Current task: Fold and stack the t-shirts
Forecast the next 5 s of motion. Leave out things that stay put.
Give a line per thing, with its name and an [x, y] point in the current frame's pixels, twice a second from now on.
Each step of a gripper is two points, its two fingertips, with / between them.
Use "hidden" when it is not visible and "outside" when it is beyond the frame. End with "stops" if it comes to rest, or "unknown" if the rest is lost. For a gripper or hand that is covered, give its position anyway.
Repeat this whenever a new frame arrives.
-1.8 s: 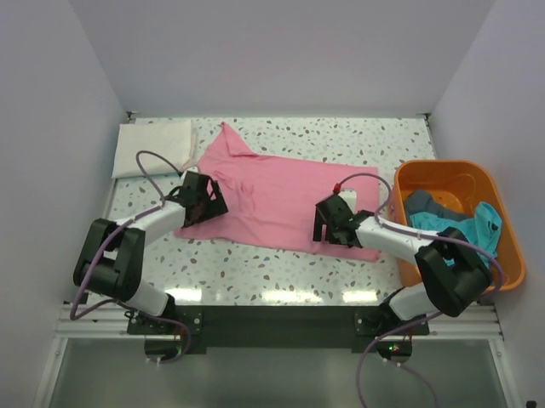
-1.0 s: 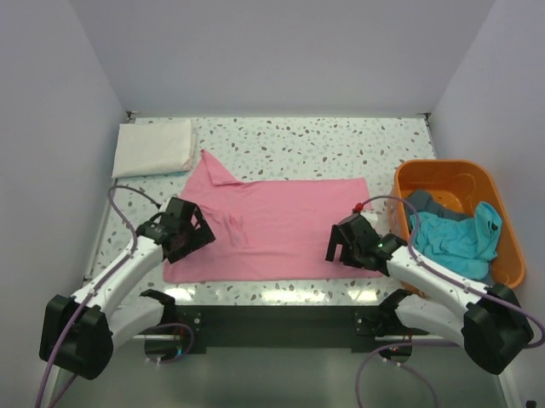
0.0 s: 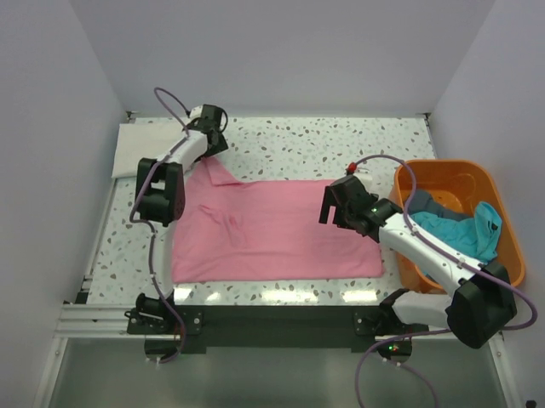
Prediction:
pink t-shirt: [271, 228] [271, 228] [271, 228] [271, 229] [271, 229] [272, 229] [273, 231] [274, 235] [274, 241] stops
robot's left gripper: [200, 158]/[218, 150] [209, 154]/[209, 154] [207, 156]/[207, 156] [202, 164]/[202, 164] [200, 171]/[200, 171] [199, 171]/[199, 171] [202, 170]/[202, 170] [194, 196]/[194, 196] [185, 216]/[185, 216] [183, 242]/[183, 242] [172, 258]/[196, 241]
robot's right gripper: [325, 216]/[355, 221] [332, 216]/[361, 221] [335, 167]/[362, 174] [344, 169]/[368, 172] [352, 180]/[367, 181] [358, 185]/[360, 185] [359, 179]/[359, 179] [360, 184]/[360, 184] [374, 195]/[374, 195] [371, 213]/[371, 213] [368, 227]/[376, 229]

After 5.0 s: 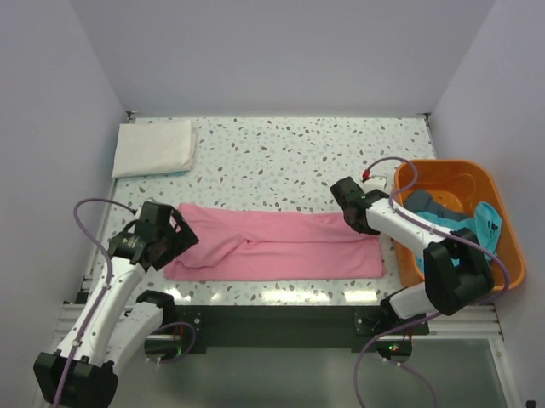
pink t-shirt: [274, 246] [274, 246] [276, 236] [268, 224] [260, 216] [260, 213] [261, 212] [261, 212] [261, 212] [261, 212] [259, 208]
robot's left gripper: [172, 258]/[196, 241] [191, 232]/[214, 216] [208, 219]/[230, 205] [246, 142]/[266, 131] [254, 135]/[272, 123] [282, 125]/[302, 118] [234, 169]/[259, 168] [225, 286]/[248, 283] [231, 302]/[240, 301] [239, 301]/[239, 301] [246, 277]/[246, 277]
robot's right gripper: [368, 227]/[376, 229] [331, 219]/[360, 224] [323, 230]/[350, 235] [276, 266]/[302, 265] [248, 284]/[275, 276] [262, 261]/[290, 256] [296, 273]/[325, 271] [296, 282]/[321, 280] [295, 283]/[308, 283] [303, 288]/[305, 288] [292, 264]/[292, 264]

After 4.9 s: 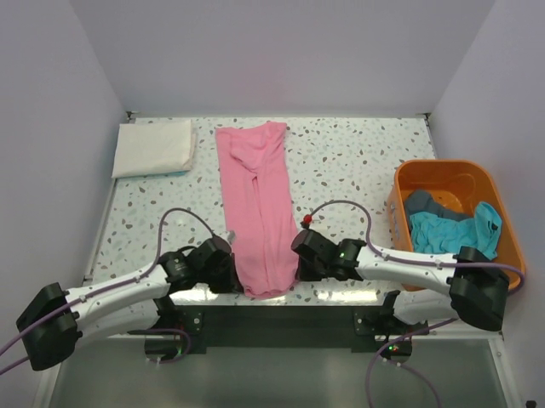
pink t-shirt: [259, 210] [258, 204] [258, 204] [259, 210] [258, 208] [257, 198] [256, 181] [256, 177] [255, 176] [255, 176] [259, 187]
robot's left gripper: [242, 289]/[242, 289] [241, 246]/[241, 246] [240, 269]/[256, 272] [231, 293]/[253, 295] [245, 297]/[245, 297] [245, 255]/[245, 255] [235, 199]/[235, 199] [234, 182]/[235, 182] [217, 190]/[242, 182] [223, 228]/[240, 222] [235, 229]/[235, 229]
robot's right gripper: [297, 276]/[297, 276] [288, 228]/[288, 228] [293, 243]/[294, 243] [298, 276]/[298, 276] [296, 274]/[296, 274] [283, 235]/[283, 235] [278, 183]/[278, 183] [279, 171]/[280, 171] [274, 181]/[301, 183] [288, 217]/[302, 219] [288, 220]/[288, 220]

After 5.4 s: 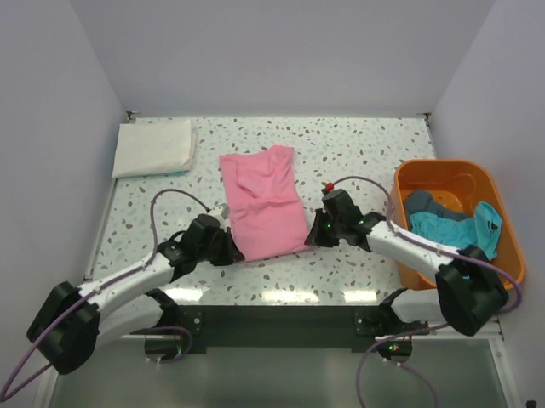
pink t-shirt: [265, 204] [269, 197] [267, 186] [267, 184] [267, 184] [268, 184] [253, 178] [198, 150] [167, 131] [163, 134] [158, 145]
robot's left gripper: [242, 257]/[242, 257] [242, 215]/[242, 215] [233, 167]/[233, 167] [215, 161]/[239, 152] [223, 179]/[247, 174] [240, 185]/[248, 184] [228, 168]/[228, 168] [177, 129]/[178, 129] [157, 102]/[158, 102] [144, 110]/[145, 110] [111, 130]/[140, 130]
robot's right gripper: [307, 242]/[307, 242] [310, 204]/[310, 204] [301, 155]/[301, 155] [290, 145]/[313, 154] [302, 173]/[326, 181] [312, 188]/[336, 195] [325, 202]/[351, 209] [329, 208]/[355, 214] [329, 208]/[355, 215] [331, 209]/[357, 215] [332, 206]/[359, 212]

